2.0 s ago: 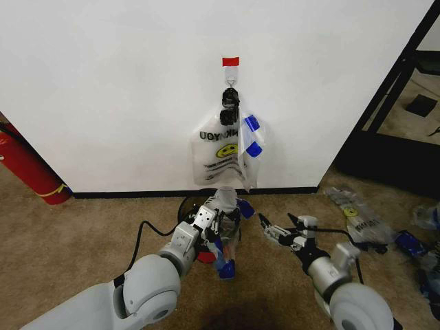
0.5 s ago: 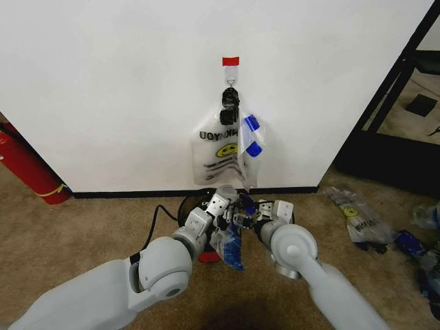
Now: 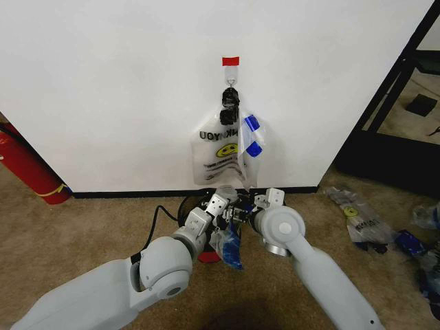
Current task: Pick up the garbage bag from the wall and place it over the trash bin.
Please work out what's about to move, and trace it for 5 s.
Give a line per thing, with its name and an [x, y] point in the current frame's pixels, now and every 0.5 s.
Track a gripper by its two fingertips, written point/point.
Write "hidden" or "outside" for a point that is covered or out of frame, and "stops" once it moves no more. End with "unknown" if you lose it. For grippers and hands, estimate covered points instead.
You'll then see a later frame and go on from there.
clear plastic bag with blue tape: [229, 227] [228, 227] [227, 227] [227, 227] [227, 228] [233, 226] [229, 219] [224, 215] [228, 218] stops
red trash bin with black rim: [208, 226] [208, 226] [208, 226] [209, 226] [210, 226] [219, 229] [220, 232] [220, 231] [224, 225] stops
robot's left gripper: [228, 200]/[228, 200] [228, 201]/[228, 201] [228, 201]/[228, 201] [228, 201]/[228, 201] [227, 202]/[227, 202] [222, 192]/[223, 192] [204, 187]/[204, 187] [180, 189]/[180, 189] [171, 181]/[190, 190] [203, 171]/[229, 197] [244, 187]/[261, 216]
robot's right gripper: [256, 219]/[233, 212] [253, 221]/[232, 216] [249, 223]/[230, 218] [244, 221]/[234, 219] [239, 219]/[239, 219] [247, 224]/[247, 224] [251, 227]/[251, 227] [253, 228]/[253, 227] [257, 225]/[257, 225] [253, 222]/[253, 222] [256, 224]/[256, 224]

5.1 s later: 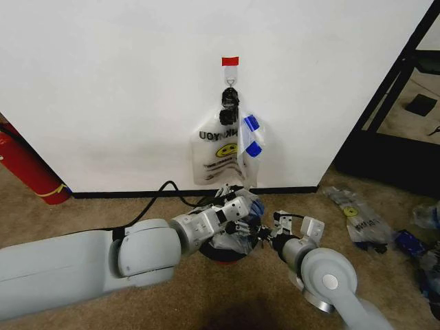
clear plastic bag with blue tape: [230, 219] [231, 219] [230, 219] [229, 220] [231, 221] [232, 222] [231, 222] [230, 223] [226, 223] [218, 226] [217, 227]
red trash bin with black rim: [224, 227] [225, 227] [225, 228] [225, 229] [228, 231] [227, 232] [225, 234] [224, 237] [221, 240] [221, 237] [221, 234]
robot's left gripper: [243, 188]/[259, 216] [231, 190]/[242, 214] [239, 198]/[244, 210] [240, 206]/[240, 206] [241, 204]/[244, 212] [241, 205]/[244, 214] [241, 203]/[241, 203] [237, 182]/[237, 182] [216, 182]/[216, 182] [197, 185]/[197, 185] [184, 190]/[185, 190]

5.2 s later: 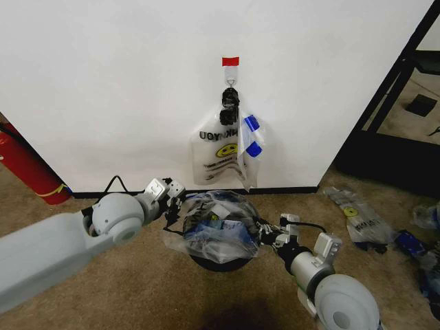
clear plastic bag with blue tape: [217, 227] [211, 225] [212, 225] [217, 224] [219, 222] [222, 221] [224, 220] [227, 220] [228, 220] [229, 217] [238, 213]
red trash bin with black rim: [221, 233] [219, 234] [219, 235] [221, 232] [223, 230] [225, 229] [227, 227] [232, 223] [232, 221] [231, 219] [240, 212]
robot's left gripper: [181, 196]/[182, 196] [169, 178]/[180, 184] [155, 184]/[180, 201] [193, 198]/[220, 216] [198, 208]/[216, 217] [198, 224]/[205, 228] [201, 219]/[201, 219] [199, 257]/[199, 258] [210, 265]/[210, 265] [202, 252]/[203, 252] [201, 246]/[215, 256]
robot's right gripper: [256, 217]/[256, 217] [252, 219]/[252, 219] [251, 221]/[251, 221] [254, 219]/[254, 219] [255, 217]/[255, 217] [256, 215]/[256, 215] [258, 216]/[257, 216] [265, 211]/[265, 211] [267, 210]/[266, 209] [264, 209]/[264, 209] [282, 202]/[282, 202]

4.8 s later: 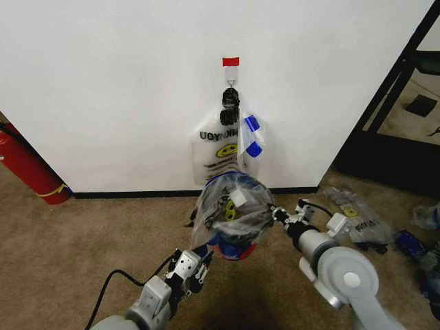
clear plastic bag with blue tape: [232, 214] [245, 212] [247, 214] [242, 214] [239, 214] [237, 214] [234, 213] [232, 213] [232, 214] [233, 215] [236, 215]
red trash bin with black rim: [235, 215] [248, 208] [249, 208] [244, 210] [241, 211] [239, 211] [237, 210] stops
robot's left gripper: [204, 247]/[213, 253] [199, 251]/[224, 263] [203, 248]/[231, 262] [237, 235]/[262, 258] [245, 246]/[260, 260] [242, 241]/[257, 253] [241, 242]/[252, 252] [246, 252]/[246, 252] [247, 254]/[248, 254] [259, 263]/[259, 263] [266, 260]/[266, 261]
robot's right gripper: [272, 204]/[271, 204] [286, 202]/[286, 202] [287, 200]/[287, 200] [281, 203]/[280, 202] [277, 203]/[277, 203] [276, 203]/[276, 203] [272, 202]/[271, 202] stops

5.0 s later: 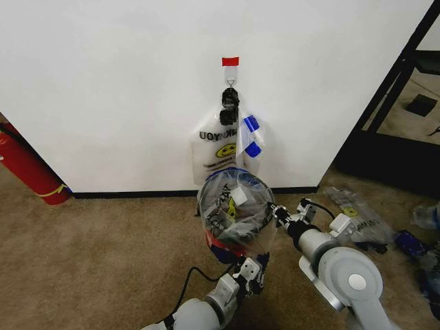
clear plastic bag with blue tape: [236, 215] [237, 216] [236, 218] [231, 208] [232, 207] [233, 206] [232, 205] stops
red trash bin with black rim: [234, 210] [236, 210] [235, 217] [231, 205] [233, 204] [233, 203] [233, 202] stops
robot's left gripper: [266, 260]/[266, 261] [260, 263]/[264, 266] [243, 247]/[262, 264] [208, 207]/[239, 219] [173, 162]/[202, 160] [186, 171]/[211, 168] [181, 171]/[203, 168] [185, 175]/[198, 173] [195, 174]/[195, 174] [191, 171]/[191, 171] [189, 176]/[190, 176]
robot's right gripper: [270, 204]/[270, 204] [271, 204]/[271, 204] [269, 208]/[269, 208] [264, 201]/[264, 201] [269, 199]/[269, 199] [268, 199]/[268, 199] [268, 195]/[268, 195] [269, 192]/[269, 192] [270, 189]/[270, 189] stops

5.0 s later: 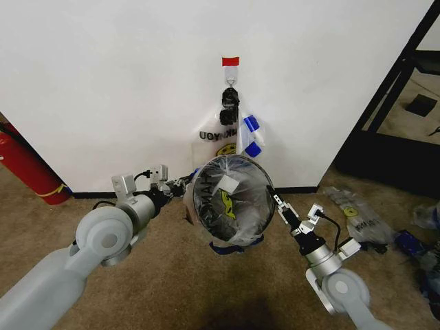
clear plastic bag with blue tape: [230, 203] [230, 204] [229, 203] [229, 205] [228, 206] [227, 208] [223, 209] [221, 210] [218, 210] [216, 210] [214, 210]
red trash bin with black rim: [231, 199] [231, 201] [230, 199] [229, 202] [228, 205] [226, 207] [223, 210] [222, 212] [219, 212] [217, 213] [214, 213]
robot's left gripper: [189, 176]/[190, 176] [176, 172]/[185, 171] [165, 164]/[188, 162] [212, 195]/[218, 196] [212, 194]/[212, 194] [211, 193]/[211, 193] [209, 202]/[209, 202] [216, 195]/[216, 195] [209, 196]/[210, 196] [211, 197]/[211, 197] [216, 200]/[216, 200]
robot's right gripper: [270, 188]/[270, 188] [270, 189]/[270, 189] [267, 187]/[267, 187] [264, 189]/[264, 189] [263, 191]/[263, 191] [259, 193]/[258, 193] [254, 195]/[254, 195] [252, 196]/[252, 196] [251, 195]/[251, 195] stops

